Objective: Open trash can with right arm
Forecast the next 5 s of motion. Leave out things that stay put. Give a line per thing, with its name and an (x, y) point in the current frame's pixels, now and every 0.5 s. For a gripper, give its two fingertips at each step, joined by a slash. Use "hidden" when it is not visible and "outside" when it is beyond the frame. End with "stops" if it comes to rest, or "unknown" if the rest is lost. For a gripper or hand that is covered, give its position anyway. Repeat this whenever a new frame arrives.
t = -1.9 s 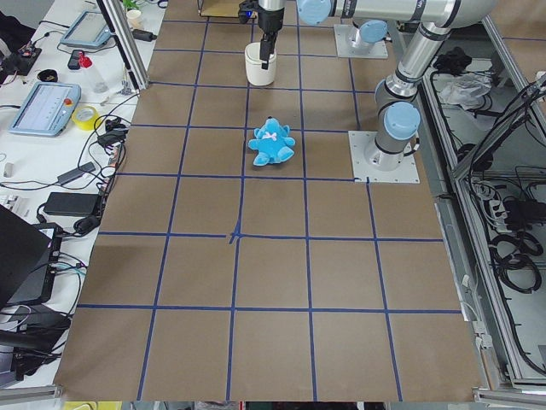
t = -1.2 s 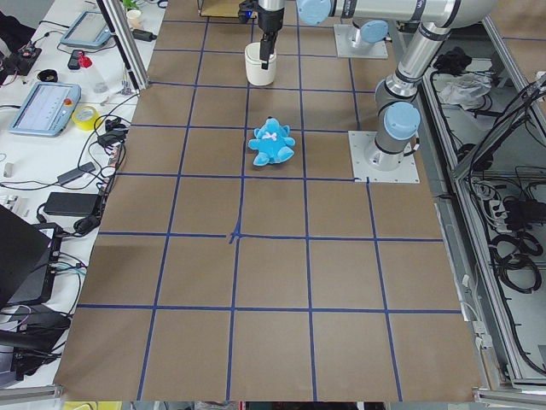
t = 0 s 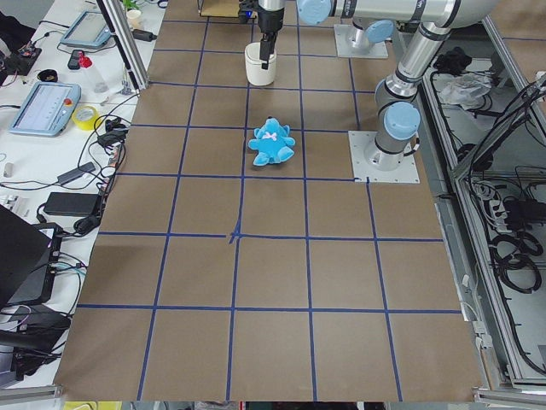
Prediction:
left gripper: (263, 32)/(263, 30) (262, 39)/(262, 37) (261, 47)/(261, 45) (261, 48)/(261, 47) (261, 50)/(261, 48) (261, 48)/(261, 46) (262, 42)/(262, 40) (263, 28)/(263, 26) outside outside outside

